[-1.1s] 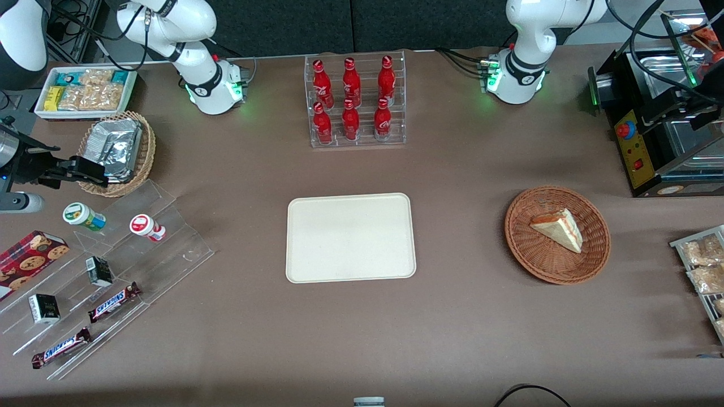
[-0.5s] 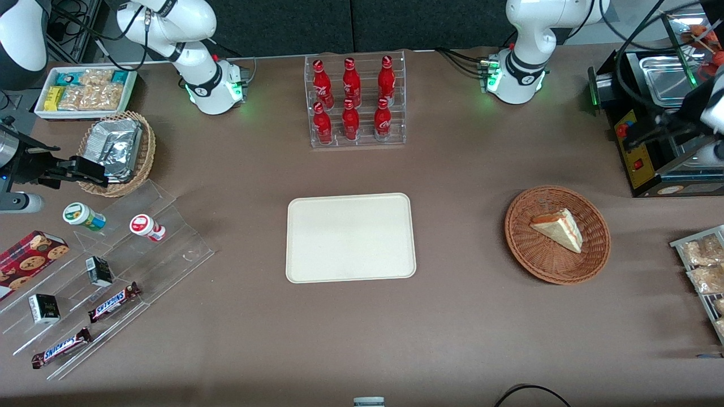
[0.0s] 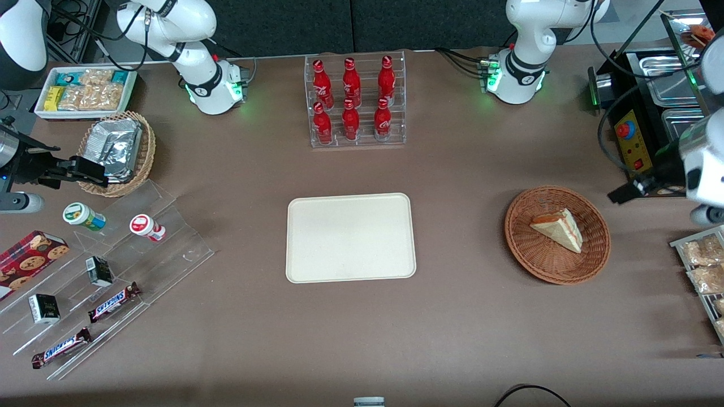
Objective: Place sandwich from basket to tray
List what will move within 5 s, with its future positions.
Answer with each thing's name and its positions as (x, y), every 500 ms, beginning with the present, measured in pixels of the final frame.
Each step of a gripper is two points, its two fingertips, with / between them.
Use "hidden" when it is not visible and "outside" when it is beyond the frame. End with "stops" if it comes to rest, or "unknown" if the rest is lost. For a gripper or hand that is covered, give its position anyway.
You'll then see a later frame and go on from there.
triangular sandwich: (560, 230) (560, 230) (560, 230) (560, 230) (560, 230) (560, 230) (560, 230) (562, 230) (566, 223) (528, 221) (476, 222)
gripper: (613, 198)/(648, 176) (587, 232)/(607, 203) (573, 238)/(585, 210) (573, 237)/(580, 210) (567, 235)/(573, 208) (560, 237)/(567, 210) (553, 235)/(559, 216) (558, 230)/(559, 224) (565, 215)/(567, 208) (528, 210)/(533, 204) (467, 202)/(474, 198)

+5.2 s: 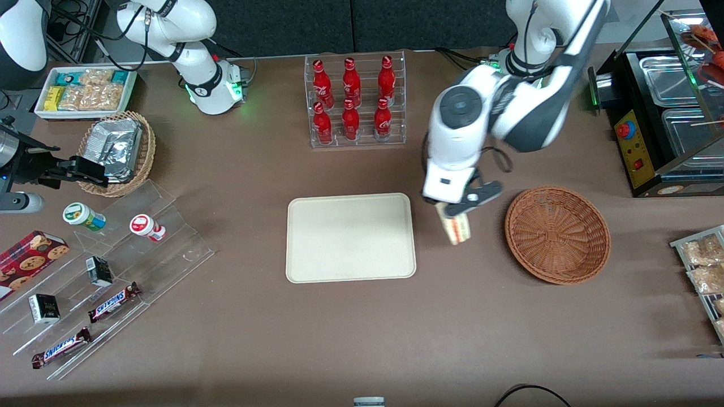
triangular sandwich: (455, 223) (404, 221) (378, 222) (370, 226) (369, 230) stops
gripper: (442, 202)/(449, 199) (391, 202)/(397, 200) (373, 205)/(380, 204) (370, 211)/(376, 210) (367, 216)/(373, 216) (362, 222)/(381, 220) (368, 225)/(400, 216) (426, 221)/(461, 202) (494, 196)/(534, 178) (567, 160)/(613, 148) (616, 139)/(664, 135)

